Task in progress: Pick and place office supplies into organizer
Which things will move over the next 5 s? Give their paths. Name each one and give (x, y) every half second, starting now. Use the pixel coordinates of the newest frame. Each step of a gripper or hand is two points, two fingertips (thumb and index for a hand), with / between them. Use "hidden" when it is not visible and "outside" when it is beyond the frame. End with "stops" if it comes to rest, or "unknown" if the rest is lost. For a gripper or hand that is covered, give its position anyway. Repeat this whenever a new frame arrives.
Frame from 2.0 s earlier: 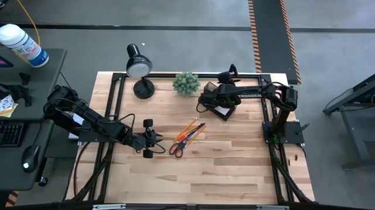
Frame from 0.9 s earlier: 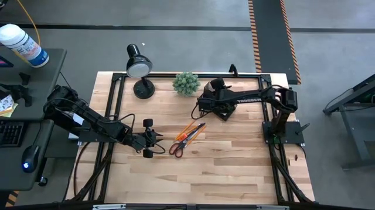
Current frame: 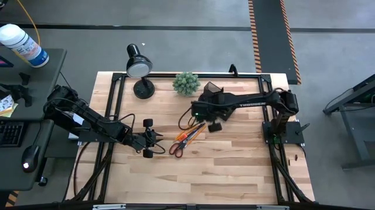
orange pencil: (186, 129) (186, 129) (186, 129) (186, 129) (186, 129) (181, 127) (176, 120) (175, 115) stops
orange pencil: (187, 133) (187, 133) (187, 133) (186, 131) (186, 131) (182, 128) (179, 121) stops
robot's right gripper: (208, 113)/(207, 111) (202, 128)/(201, 126) (201, 127)/(200, 126) (202, 127)/(201, 125) (202, 127)/(202, 126) (202, 127)/(202, 127) (197, 130)/(197, 130) (195, 148)/(195, 148) (196, 151)/(196, 151) (196, 156)/(196, 156) (199, 148)/(199, 148)

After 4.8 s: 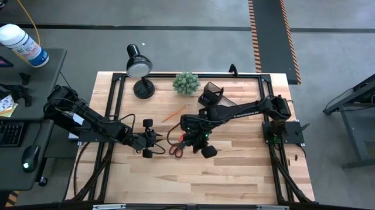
robot's left gripper: (162, 136)/(162, 139) (164, 137)/(164, 139) (169, 134)/(169, 136) (176, 129)/(176, 132) (188, 128)/(188, 131) (193, 121)/(191, 126) stops
robot's right gripper: (195, 153)/(195, 153) (200, 145)/(200, 145) (214, 141)/(214, 141) (211, 144)/(211, 144) stops

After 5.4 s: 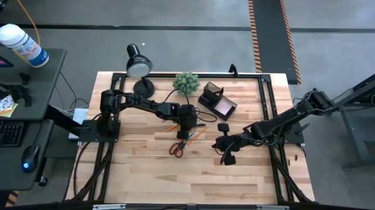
black pen: (193, 125) (193, 126) (194, 125) (196, 121) (198, 117) hidden hidden (208, 86) (209, 88) hidden (215, 94)
robot's left gripper: (191, 125)/(191, 128) (191, 126)/(191, 127) (191, 126)/(191, 126) (193, 125)/(193, 125) (196, 112)/(196, 113) (200, 82)/(200, 83) (204, 78)/(204, 78) (206, 82)/(206, 82) (209, 84)/(205, 84) (203, 75)/(198, 78) (192, 95)/(190, 99)
robot's right gripper: (212, 147)/(212, 147) (213, 148)/(213, 148) (213, 148)/(213, 148) (213, 148)/(213, 148) (215, 153)/(215, 153) (217, 156)/(217, 156) (217, 157)/(217, 157) (218, 160)/(218, 160) (217, 160)/(217, 160) stops

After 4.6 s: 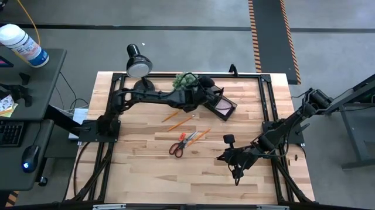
robot's left gripper: (202, 77)/(197, 80) (189, 100)/(187, 104) (179, 122)/(177, 126) (176, 142)/(175, 146) (173, 142)/(173, 146) (172, 142)/(171, 146) (173, 144)/(173, 148) (171, 142)/(171, 146) stops
robot's right gripper: (217, 159)/(217, 159) (217, 156)/(217, 156) (218, 155)/(218, 155) (217, 153)/(217, 153) stops

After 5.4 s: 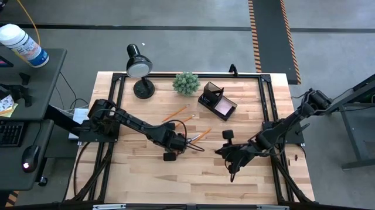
orange pencil: (199, 138) (208, 162) (218, 186) (227, 201) (230, 203) stops
red-handled scissors: (184, 145) (184, 146) (184, 145) (184, 142) (185, 134) (188, 115) (192, 97) (196, 82) (201, 78) (205, 83) (204, 84)
operator's hand: outside outside outside outside outside outside outside outside (187, 209)/(185, 206) (191, 209)/(193, 203) (189, 209)/(188, 205)
robot's left gripper: (173, 141)/(173, 144) (174, 142)/(174, 144) (172, 136)/(172, 136) (175, 129)/(175, 129) (174, 121)/(174, 121) (185, 97)/(185, 97) (192, 75)/(192, 75) (198, 69)/(198, 69) (202, 67)/(202, 67) (205, 75)/(205, 75) (207, 76)/(205, 76)

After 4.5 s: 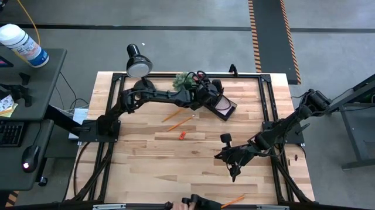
operator's hand: (191, 209)/(193, 203) (189, 209)/(188, 205) (187, 209)/(184, 207) (185, 209)/(179, 208) (185, 209)/(179, 208) outside outside (183, 209)/(179, 204) (184, 209)/(181, 202) (184, 209)/(182, 199) (183, 209)/(182, 197)
robot's left gripper: (205, 75)/(205, 75) (207, 76)/(205, 76) (207, 76)/(201, 77) (207, 76)/(201, 77) (205, 76)/(203, 76) (205, 72)/(204, 73) (201, 82)/(200, 83) (204, 80)/(199, 85) (204, 83)/(199, 88) (205, 81)/(201, 86) (205, 78)/(201, 84)

